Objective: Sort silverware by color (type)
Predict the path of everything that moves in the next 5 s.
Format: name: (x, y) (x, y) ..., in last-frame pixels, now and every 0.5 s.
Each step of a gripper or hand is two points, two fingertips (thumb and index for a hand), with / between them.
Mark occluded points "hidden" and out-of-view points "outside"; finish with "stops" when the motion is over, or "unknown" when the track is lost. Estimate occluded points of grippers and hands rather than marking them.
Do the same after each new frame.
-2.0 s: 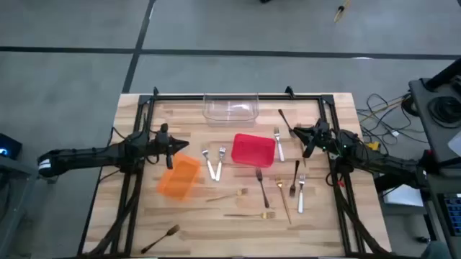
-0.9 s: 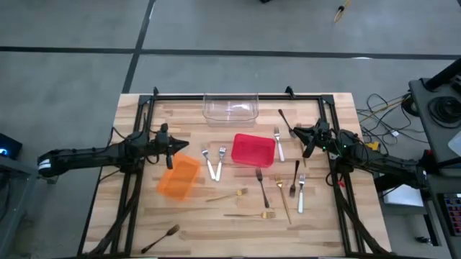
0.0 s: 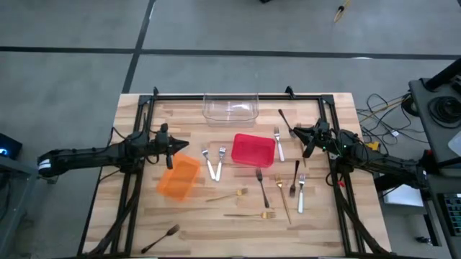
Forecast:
robot's left gripper: (189, 143)/(189, 143) (189, 143)/(189, 143) (189, 140)/(189, 140) (189, 140)/(189, 140) (191, 141)/(191, 141) (190, 142)/(190, 142) (205, 152)/(205, 152) (210, 170)/(210, 170) (185, 197)/(185, 197) (167, 225)/(167, 225) (161, 240)/(161, 240)

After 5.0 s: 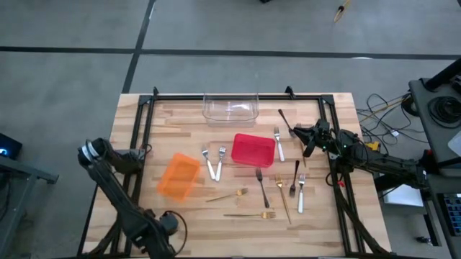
black fork: hidden hidden hidden hidden hidden hidden hidden hidden hidden (210, 145) (217, 108)
robot's left gripper: (161, 240)/(161, 240) (157, 239)/(159, 243) (158, 232)/(161, 241) (161, 235)/(164, 243) (162, 238)/(163, 242) (163, 240)/(163, 240) (167, 239)/(167, 239) (184, 227)/(184, 227) (201, 188)/(201, 188) (219, 133)/(219, 133) (225, 93)/(225, 93)
robot's right gripper: (291, 132)/(292, 131) (291, 132)/(292, 131) (291, 132)/(292, 131) (291, 132)/(292, 131) (291, 132)/(292, 131) (291, 132)/(292, 131) (291, 132)/(292, 131) (291, 132)/(292, 131) (291, 131)/(292, 130) (294, 125)/(294, 124) (291, 121)/(292, 120)

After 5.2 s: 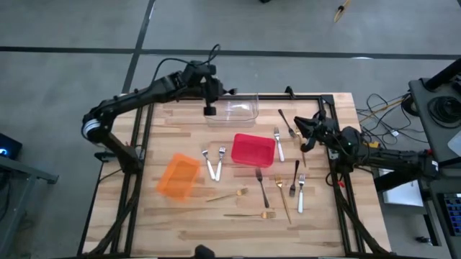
black fork: (220, 93) (220, 95) (225, 94) (230, 94) (228, 98) (227, 99) (228, 101) (228, 103) (229, 104) stops
human hand: outside outside (207, 256)/(205, 249) (204, 253)/(210, 240) (201, 253)/(209, 240) (201, 255)/(208, 242) (202, 256)/(208, 245) (202, 257)/(209, 247) (203, 258)/(209, 249) stops
robot's left gripper: (226, 92)/(226, 92) (226, 94)/(226, 94) (231, 92)/(231, 92) (231, 94)/(231, 94) (229, 98)/(229, 98) (229, 99)/(229, 99) (229, 100)/(229, 100) (230, 101)/(230, 101) (229, 104)/(229, 104) stops
robot's right gripper: (289, 120)/(290, 119) (285, 117)/(286, 115) (280, 113)/(281, 112) stops

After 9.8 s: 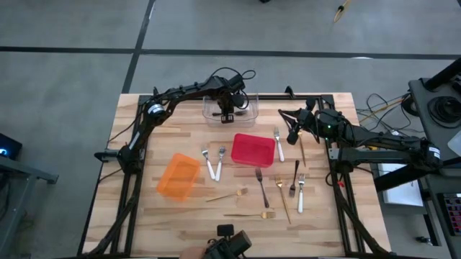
robot's left gripper: (230, 111)/(230, 112) (235, 105)/(235, 106) (239, 109)/(239, 109) (236, 106)/(236, 106) (229, 117)/(229, 117) (212, 115)/(212, 115) (198, 98)/(198, 98) (199, 97)/(199, 97) (194, 96)/(194, 96) stops
robot's right gripper: (280, 113)/(281, 112) (280, 113)/(281, 112) (280, 111)/(281, 109) (280, 111)/(281, 110) (280, 111)/(281, 110) (276, 124)/(276, 123) (288, 138)/(289, 137) (299, 151)/(300, 151) (300, 163)/(301, 163) (302, 173)/(304, 173) (300, 177)/(302, 176)

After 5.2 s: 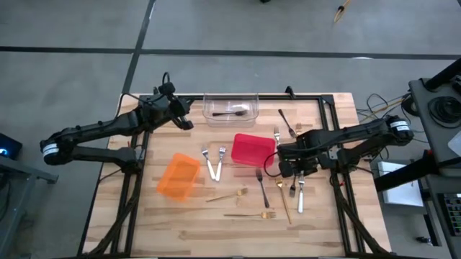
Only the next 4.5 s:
white-handled silver fork: (301, 193) (301, 193) (301, 193) (301, 193) (303, 193) (305, 193) (307, 193) stops
robot's right gripper: (299, 178)/(304, 177) (296, 186)/(303, 183) (298, 190)/(308, 188) (297, 189)/(305, 188) (301, 188)/(304, 188) (303, 188)/(303, 188) (304, 188)/(304, 188) (307, 189)/(307, 189) (306, 193)/(312, 190) (307, 192)/(312, 189)

